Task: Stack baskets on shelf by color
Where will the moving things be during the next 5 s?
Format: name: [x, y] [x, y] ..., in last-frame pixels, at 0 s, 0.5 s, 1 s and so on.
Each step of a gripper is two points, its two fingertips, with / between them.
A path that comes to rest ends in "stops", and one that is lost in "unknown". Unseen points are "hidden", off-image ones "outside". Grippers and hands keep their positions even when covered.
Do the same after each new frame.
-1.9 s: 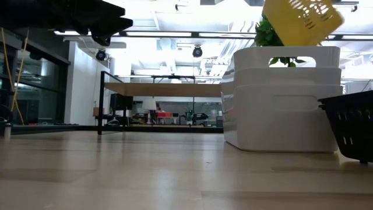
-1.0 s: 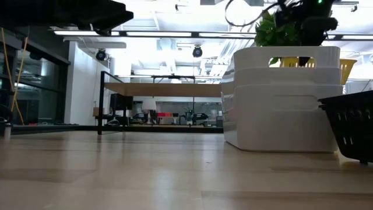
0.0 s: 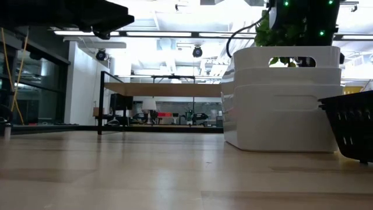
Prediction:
yellow plastic basket: [327, 105] [326, 115] hidden hidden hidden hidden hidden hidden hidden hidden hidden
robot's left gripper: [134, 19]/[129, 13] [134, 20]/[130, 14] [134, 21]/[130, 14] [134, 21]/[130, 14] [134, 22]/[130, 15] [134, 20]/[130, 12] [134, 19]/[130, 8] [70, 68]/[53, 57] outside outside outside
robot's right gripper: [307, 94]/[307, 94] [308, 100]/[308, 100] [311, 101]/[311, 101] [316, 103]/[314, 100] [297, 77]/[297, 78] [264, 8]/[262, 20] outside/[262, 10] outside/[262, 12] [269, 2]/[263, 15] [270, 9]/[263, 22] [271, 10]/[263, 23]

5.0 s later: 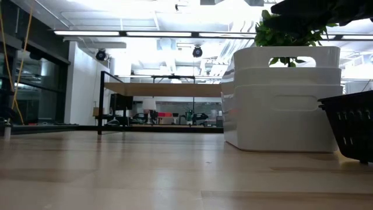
yellow plastic basket: hidden hidden hidden [49, 20] [149, 11] [155, 38] [163, 35] [170, 32] [182, 36] [188, 34] [202, 28]
robot's left gripper: outside outside outside [69, 17]/[69, 17] outside [127, 33]/[127, 33] [135, 27]/[135, 27] [143, 25]/[143, 25] [156, 30]/[156, 29] [161, 27]/[169, 26] outside
robot's right gripper: [271, 10]/[263, 23] [271, 12]/[264, 24] [271, 12]/[264, 24] [271, 12]/[264, 24] outside [204, 9]/[210, 16] [192, 25]/[206, 26] [191, 30]/[205, 32] [205, 38]/[205, 38] [209, 40]/[210, 40] [216, 41]/[216, 41]

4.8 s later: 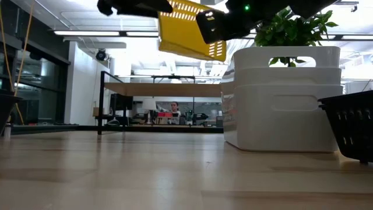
yellow plastic basket: [192, 30] [217, 25] [254, 12] [288, 24] [308, 61] [316, 83] [317, 85] [320, 88] [322, 91] [321, 95] [322, 103]
robot's left gripper: [160, 9]/[172, 6] outside outside outside outside outside outside outside stops
robot's right gripper: [213, 40]/[214, 40] [229, 29]/[229, 29] outside [297, 29]/[297, 29] [321, 62]/[321, 62] [332, 80]/[332, 80] [329, 70]/[329, 70] [347, 86]/[347, 86] [340, 89]/[340, 89] [328, 90]/[328, 90] [327, 92]/[336, 90]

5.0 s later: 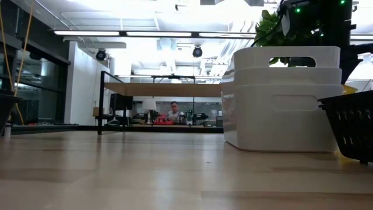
robot's left gripper: outside outside outside outside [172, 30]/[172, 26] [163, 36]/[160, 29] [149, 10]/outside [80, 33]/[51, 18] [16, 95]/outside [7, 105]/outside outside
robot's right gripper: [327, 92]/[336, 90] [323, 80]/[337, 79] [300, 84]/[310, 86] [277, 52]/[283, 59] [280, 40]/[284, 48] [280, 43]/[282, 48] [285, 43]/[285, 50] stops

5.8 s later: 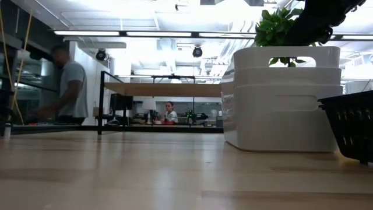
black plastic basket: hidden hidden hidden [363, 32] [359, 57] [358, 74] [357, 88] [355, 108] [354, 118] stops
robot's left gripper: outside outside outside outside [371, 48]/[371, 48] [356, 52]/[356, 52] [349, 55]/[358, 53] [329, 30]/[352, 18] [240, 10]/outside outside outside
robot's right gripper: [284, 40]/[284, 48] [274, 28]/[279, 35] [274, 27]/[279, 35] [274, 28]/[279, 35] [274, 29]/[279, 36] [274, 29]/[279, 36] [274, 29]/[279, 36] [275, 29]/[279, 36] [296, 39]/[296, 49] [337, 39]/[334, 57] [371, 40]/[371, 62]

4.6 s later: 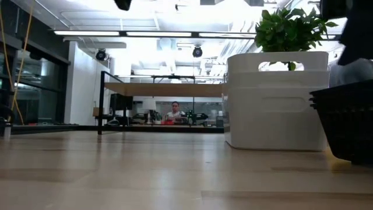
black plastic basket: [354, 128] [354, 128] [355, 128] [357, 128] [358, 128] hidden [269, 11] [213, 51] [220, 72] stops
black plastic basket: [354, 118] [354, 118] [355, 118] [357, 119] [358, 119] hidden hidden [212, 47] [220, 69] stops
robot's right gripper: [342, 42]/[340, 61] [372, 34]/[372, 55] outside outside outside outside outside [220, 49]/[221, 49] [227, 74]/[227, 74] [228, 76]/[232, 77] [222, 64]/[233, 66]

